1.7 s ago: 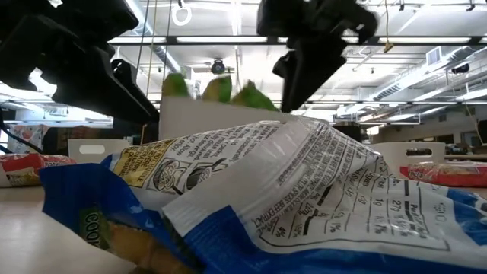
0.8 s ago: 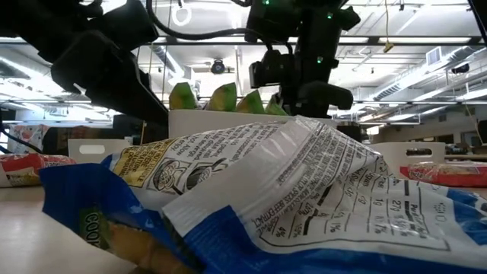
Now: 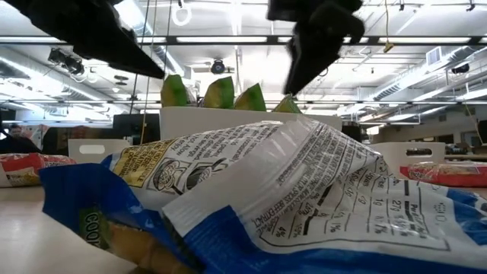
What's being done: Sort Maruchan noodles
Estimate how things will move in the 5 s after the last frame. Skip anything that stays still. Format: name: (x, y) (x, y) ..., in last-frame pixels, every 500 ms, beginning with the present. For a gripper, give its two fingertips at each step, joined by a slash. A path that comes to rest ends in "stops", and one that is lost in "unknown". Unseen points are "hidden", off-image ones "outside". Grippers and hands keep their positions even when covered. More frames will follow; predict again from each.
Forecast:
white bin of green noodle packets: (250, 151) (250, 151) (250, 151) (245, 151) (219, 150) stops
white bin with slot handles: (403, 161) (403, 161) (403, 161) (403, 161) (403, 161) (403, 161) (403, 161) (403, 161) (403, 161) (403, 161) (391, 161)
red Maruchan noodle packet: (447, 174) (447, 174) (447, 174) (437, 174) (383, 176) (379, 177) (371, 174) (364, 172) (364, 128) (380, 114) (383, 140)
robot's left gripper: (162, 74)/(155, 69) (104, 62)/(78, 43) (63, 75)/(19, 59) (67, 76)/(26, 62) (66, 78)/(26, 62) (62, 96)/(25, 88) (79, 155)/(65, 151) (98, 155)/(88, 152) (99, 154)/(88, 150) (100, 153)/(89, 149) (101, 161)/(90, 158)
robot's right gripper: (290, 95)/(287, 94) (372, 83)/(374, 79) (453, 133)/(461, 126) (454, 167)/(462, 159) (368, 143)/(379, 144) (377, 157)/(403, 158) (336, 168)/(356, 182) (338, 169)/(338, 169) (348, 84)/(348, 84) (393, 87)/(393, 87) (391, 130)/(391, 129)

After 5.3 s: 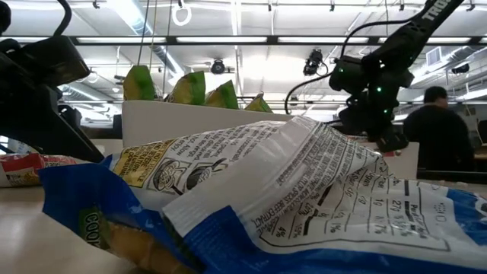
red Maruchan noodle packet: hidden hidden hidden hidden hidden hidden hidden (291, 117) (346, 130) (387, 152) hidden
robot's left gripper: (101, 161)/(90, 157) (101, 161)/(91, 158) (101, 161)/(91, 157) (100, 161)/(89, 156) (101, 157)/(89, 149) (101, 156)/(87, 150) (105, 154)/(94, 147) (113, 147)/(106, 141) (126, 135)/(121, 130) (136, 145)/(131, 141) (128, 153)/(120, 145)
robot's right gripper: (372, 140)/(371, 140) (373, 146)/(371, 143) (377, 151)/(372, 138) (370, 126)/(366, 109) (309, 116)/(314, 105) (296, 167)/(299, 156) (298, 160)/(299, 159) (298, 104)/(298, 104) (346, 116)/(346, 116) (402, 135)/(402, 135) (298, 127)/(301, 129)

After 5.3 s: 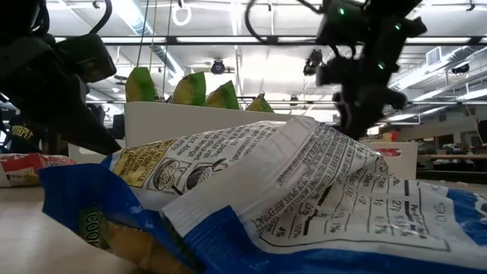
white bin with slot handles: (380, 161) (380, 161) (380, 161) (380, 161) (380, 161) (380, 161) (375, 161) (366, 161) (358, 161) (353, 161) (348, 161)
red Maruchan noodle packet: hidden hidden hidden hidden hidden (352, 123) (353, 123) (355, 123) (358, 123) (350, 127) (342, 132)
robot's left gripper: (124, 156)/(116, 149) (130, 155)/(125, 151) (132, 154)/(128, 149) (140, 153)/(137, 150) (140, 153)/(139, 150) (140, 154)/(138, 151) (141, 153)/(140, 149) (141, 153)/(140, 149) (140, 154)/(139, 150) stops
robot's right gripper: (343, 148)/(339, 146) (359, 179)/(352, 181) (344, 156)/(330, 149) (353, 163)/(336, 147) (342, 192)/(331, 171) (335, 129)/(335, 129) (368, 100)/(368, 99) (385, 108)/(385, 107) (353, 110)/(353, 110) (344, 122)/(344, 122) (342, 117)/(343, 117)

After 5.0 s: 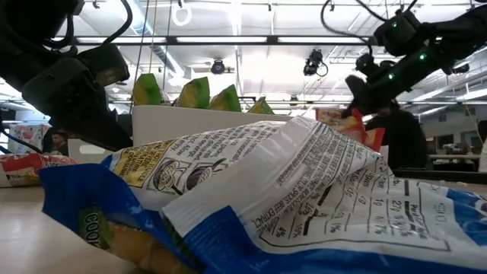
blue and white noodle packet: (266, 207) (266, 207) (266, 207) (266, 207) (266, 207) (266, 207) (266, 207) (263, 207) (258, 208) (254, 208) (253, 209)
red Maruchan noodle packet: (361, 148) (368, 149) (374, 149) stops
red Maruchan noodle packet: (342, 132) (347, 141) (352, 150) stops
robot's left gripper: (139, 155)/(136, 152) (138, 156)/(136, 152) (137, 157)/(134, 153) (133, 161)/(128, 155) (132, 161)/(124, 157) (129, 161)/(119, 156) (126, 148)/(109, 141) (122, 149)/(104, 140) (115, 146)/(97, 135) (113, 147)/(96, 135) (120, 146)/(108, 133)
robot's right gripper: (342, 117)/(343, 117) (359, 142)/(361, 142) (364, 140)/(372, 137) (339, 100)/(347, 98) (345, 87)/(344, 89) outside outside (477, 164)/(450, 147) (441, 93)/(422, 96) outside/(463, 160) outside

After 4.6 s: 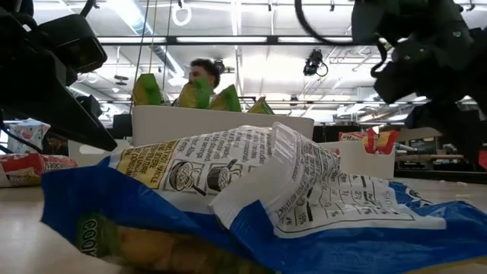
red Maruchan noodle packet: (355, 150) (355, 150) (355, 150) (355, 150) (356, 150) (357, 151) (360, 152) (361, 153) (361, 153) (366, 152) (368, 152)
red Maruchan noodle packet: (485, 164) hidden (484, 166) (411, 137) (345, 97) (348, 127) (340, 122) (345, 122) (351, 124) (351, 146) (350, 155)
robot's left gripper: (113, 147)/(97, 135) (121, 146)/(109, 134) (124, 146)/(113, 136) (125, 146)/(114, 136) (125, 146)/(114, 136) (118, 149)/(104, 139) (116, 152)/(100, 142) (112, 158)/(96, 151) stops
robot's right gripper: outside/(483, 163) outside outside (378, 104)/(378, 104) (353, 72)/(353, 72) (349, 121)/(349, 121) (333, 93)/(333, 93) (347, 104)/(347, 104) (355, 109)/(356, 109) (348, 135)/(348, 135) (354, 140)/(355, 139)

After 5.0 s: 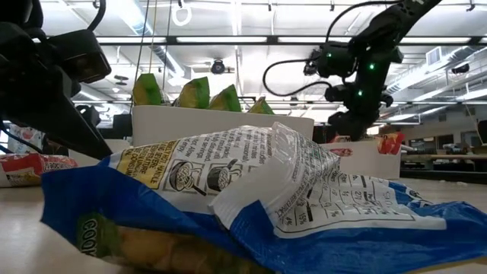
white bin with slot handles: (357, 161) (357, 161) (357, 161) (358, 161) (358, 161) (363, 161) (378, 161) (382, 161) (383, 161) (387, 161) (392, 161)
red Maruchan noodle packet: (380, 151) (380, 151) (382, 151) (383, 151) (383, 151) (389, 151) (401, 151) (404, 151) (394, 153) stops
red Maruchan noodle packet: (368, 152) (368, 152) (370, 152) (371, 152) (371, 152) (377, 152) (390, 153) (393, 153) (388, 154) (391, 154) (395, 154)
red Maruchan noodle packet: (350, 155) (349, 155) (348, 156) (349, 156) (350, 156) (354, 157) (371, 158) (375, 158) (381, 157) (389, 157) (396, 157)
robot's left gripper: (111, 159)/(96, 149) (124, 159)/(114, 150) (122, 164)/(112, 154) (126, 164)/(117, 155) (126, 164)/(117, 155) (125, 164)/(117, 155) (125, 164)/(117, 154) (122, 166)/(113, 155) (117, 169)/(106, 156) (117, 168)/(106, 156) (96, 165)/(74, 153)
robot's right gripper: (354, 140)/(355, 139) (338, 135)/(345, 136) (349, 172)/(349, 172) (352, 148)/(361, 149) (338, 143)/(342, 144) (355, 169)/(356, 169) (372, 163)/(372, 162) (384, 163)/(384, 163) (382, 160)/(386, 157) (377, 148)/(385, 148) (381, 162)/(382, 162)

